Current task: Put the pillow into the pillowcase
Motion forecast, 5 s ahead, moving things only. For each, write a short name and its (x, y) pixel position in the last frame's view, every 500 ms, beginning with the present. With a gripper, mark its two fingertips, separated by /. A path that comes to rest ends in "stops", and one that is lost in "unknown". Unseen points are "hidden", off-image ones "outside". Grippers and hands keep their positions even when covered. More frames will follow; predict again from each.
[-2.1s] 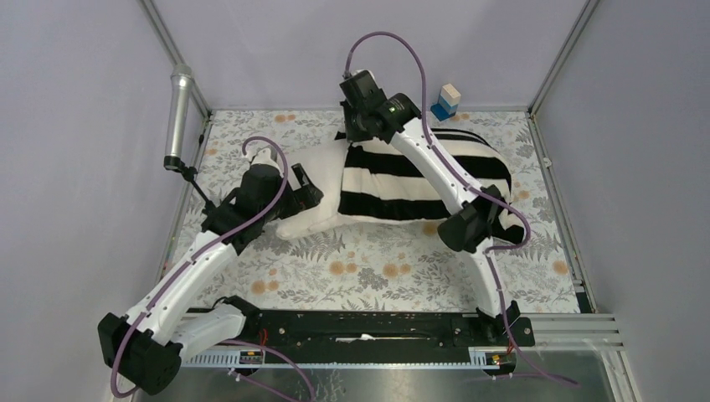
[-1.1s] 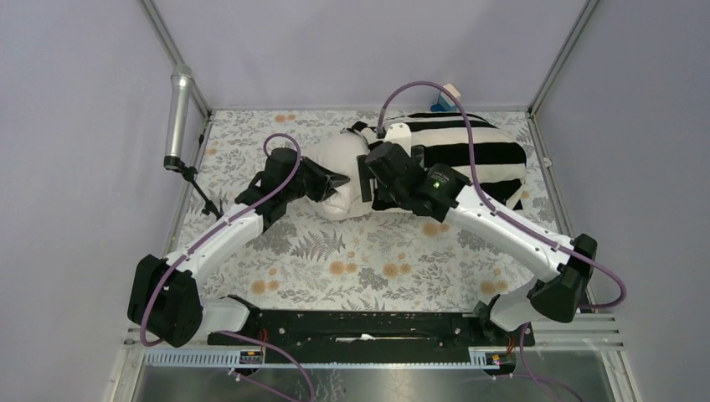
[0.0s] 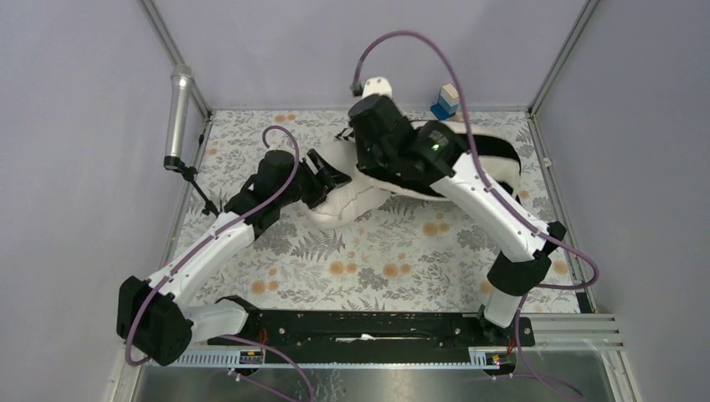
white pillow: (377, 178) (365, 174) (361, 169) (357, 164) (357, 162) (357, 160) (357, 161) (358, 163) (366, 177) (379, 178) (366, 180)
black and white striped pillowcase: (442, 162) (437, 146) (433, 143) (436, 139) (442, 135) (446, 131) (444, 131) (441, 135) (425, 166) (445, 142) (408, 124)
robot's left gripper: (336, 191)/(350, 178) (287, 181)/(318, 176) (285, 198)/(314, 198) (289, 202)/(319, 200) (310, 179)/(312, 178) (312, 178)/(314, 177) (310, 182)/(312, 181) (310, 182)/(312, 181) (309, 180)/(311, 180) (351, 183)/(353, 182) (318, 186)/(327, 181)
robot's right gripper: (363, 149)/(363, 149) (376, 114)/(376, 114) (382, 95)/(382, 95) (369, 91)/(369, 91) (356, 101)/(390, 99) (376, 163)/(403, 160) (383, 171)/(397, 171) (396, 163)/(397, 163) (338, 184)/(338, 184) (372, 138)/(372, 138) (353, 155)/(353, 155)

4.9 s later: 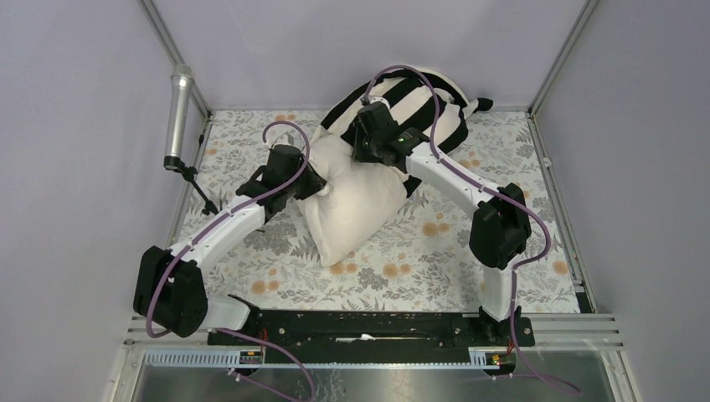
white pillow: (366, 180) (362, 183) (351, 182) (349, 182) (347, 181) (347, 181) (349, 183) (368, 181) (359, 184) stops
black and white striped pillowcase: (408, 124) (408, 124) (406, 124) (402, 126) (397, 128) (397, 132) (413, 146) (420, 121) (446, 165) stops
robot's left gripper: (322, 185)/(326, 182) (302, 197)/(331, 189) (313, 232)/(334, 223) (323, 222)/(324, 222) (321, 222)/(322, 222) (320, 225)/(321, 225) (324, 217)/(325, 216) (335, 217)/(336, 216) (331, 207)/(331, 206) stops
robot's right gripper: (354, 156)/(354, 156) (356, 151)/(356, 151) (349, 154)/(379, 150) (397, 175)/(413, 173) (404, 165)/(407, 165) (341, 195)/(341, 195) (372, 202)/(372, 202) (356, 186)/(356, 186) (364, 215)/(386, 211) (402, 248)/(419, 246) (397, 236)/(414, 236)

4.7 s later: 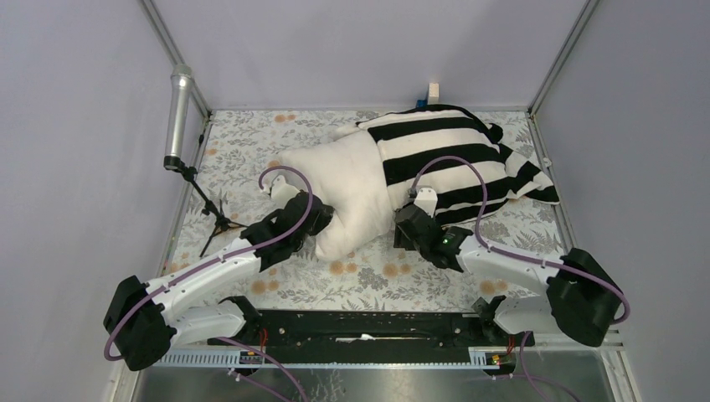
white pillow: (359, 185) (358, 185) (380, 182) (385, 190) (372, 198) (366, 199) (365, 200) stops
black and white striped pillowcase: (450, 163) (450, 163) (466, 143) (452, 132) (424, 134) (413, 134) (408, 132) (407, 132) (402, 134) (406, 145) (403, 143)
robot's left gripper: (330, 209)/(331, 208) (329, 207)/(330, 206) (336, 196)/(341, 194) (321, 186)/(355, 179) (307, 211)/(340, 205) (315, 203)/(316, 202) (316, 202)/(316, 201) (315, 202)/(316, 201) (312, 199)/(312, 198) (313, 190)/(313, 190) (309, 180)/(312, 178)
robot's right gripper: (397, 235)/(414, 234) (402, 232)/(402, 232) (398, 185)/(398, 185) (388, 139)/(388, 139) (363, 139)/(363, 139) (356, 145)/(387, 139) (360, 165)/(381, 150) (364, 142)/(364, 142) (342, 192)/(342, 192) (386, 190)/(420, 181) (390, 201)/(421, 194)

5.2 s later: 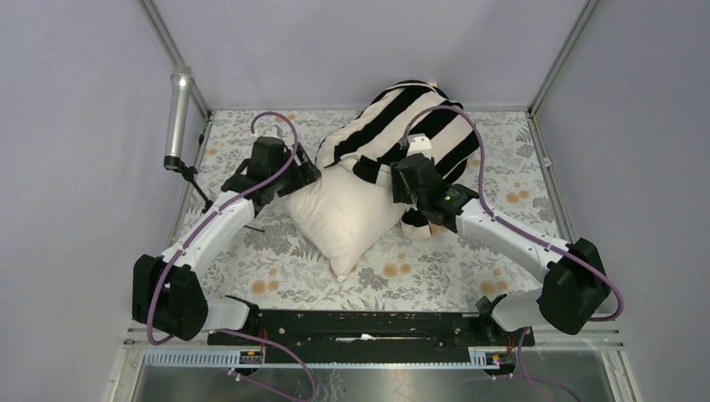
white pillow: (359, 200) (356, 200) (357, 190) (357, 179) (356, 174) (366, 181) (370, 183) (361, 175) (364, 178) (378, 187) (392, 197)
black and white striped pillowcase: (404, 142) (404, 142) (412, 146) (421, 147) (410, 140) (414, 147) (414, 151) (403, 143) (406, 141) (429, 138) (451, 135)
robot's left gripper: (301, 183)/(321, 173) (304, 223)/(331, 216) (352, 223)/(353, 222) (352, 205)/(354, 204) (349, 139)/(351, 138) (347, 189)/(349, 188) (369, 200)/(371, 199) (343, 198)/(344, 197) (344, 195)/(346, 193) (348, 189)/(350, 188) (401, 204)/(403, 204)
robot's right gripper: (398, 187)/(417, 184) (404, 184)/(406, 184) (358, 207)/(360, 207) (369, 195)/(370, 195) (325, 123)/(326, 122) (324, 144)/(324, 144) (362, 106)/(364, 106) (392, 222)/(424, 214) (377, 211)/(404, 207) (403, 188)/(403, 188) (433, 152)/(433, 152)

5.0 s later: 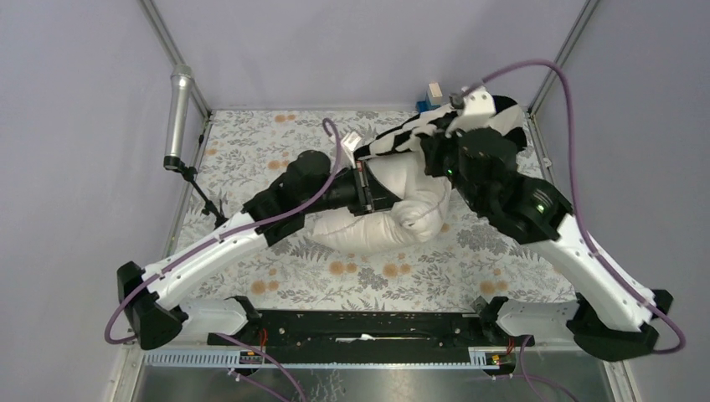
white pillow: (393, 198) (368, 200) (357, 187) (351, 187) (348, 187) (345, 187) (346, 187) (351, 192) (351, 192) (354, 194) (365, 201)
black and white striped pillowcase: (453, 134) (422, 122) (411, 120) (401, 121) (396, 122) (393, 122) (383, 126) (402, 132) (402, 133) (403, 133) (408, 135)
robot's left gripper: (402, 203)/(404, 203) (341, 205)/(347, 187) (282, 188)/(307, 171) (298, 208)/(317, 194) (304, 206)/(305, 205) (301, 208)/(302, 206) (300, 207)/(301, 206) (308, 198)/(309, 196) (308, 198)/(309, 197) (308, 198)/(309, 196) (311, 194)/(312, 192)
robot's right gripper: (423, 140)/(423, 140) (345, 144)/(345, 144) (325, 127)/(325, 127) (313, 123)/(341, 118) (345, 145)/(370, 134) (358, 138)/(374, 130) (321, 161)/(321, 161) (347, 173)/(357, 168) (348, 158)/(366, 147) (347, 130)/(347, 130) (349, 168)/(349, 168)

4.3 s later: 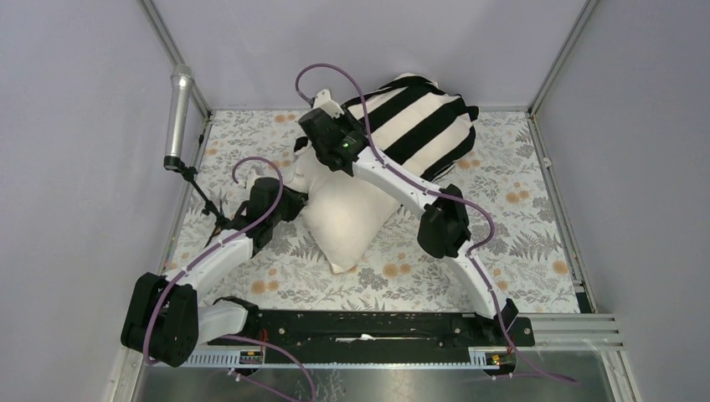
white pillow: (351, 192) (361, 199) (372, 206) (379, 210) (370, 202) (365, 196) (364, 193) (362, 189) (362, 183) (363, 172) (367, 167)
black and white striped pillowcase: (402, 132) (406, 134) (411, 136) (415, 138) (413, 137) (412, 136) (412, 135) (411, 134) (417, 137) (437, 147) (467, 153)
robot's left gripper: (308, 198)/(309, 197) (308, 200)/(309, 198) (298, 201)/(319, 183) (320, 234)/(346, 224) (292, 214)/(322, 203) (333, 248)/(352, 236) (340, 221)/(341, 220) (337, 218)/(338, 217) (331, 213)/(332, 212) (338, 191)/(340, 191) (317, 149)/(319, 148)
robot's right gripper: (358, 128)/(363, 125) (336, 178)/(336, 178) (352, 158)/(353, 158) (349, 163)/(353, 161) (339, 135)/(341, 135) (342, 140)/(346, 139) (382, 164)/(416, 159) (410, 173)/(441, 173) (396, 192)/(396, 192) (389, 163)/(389, 163) (333, 140)/(333, 140)

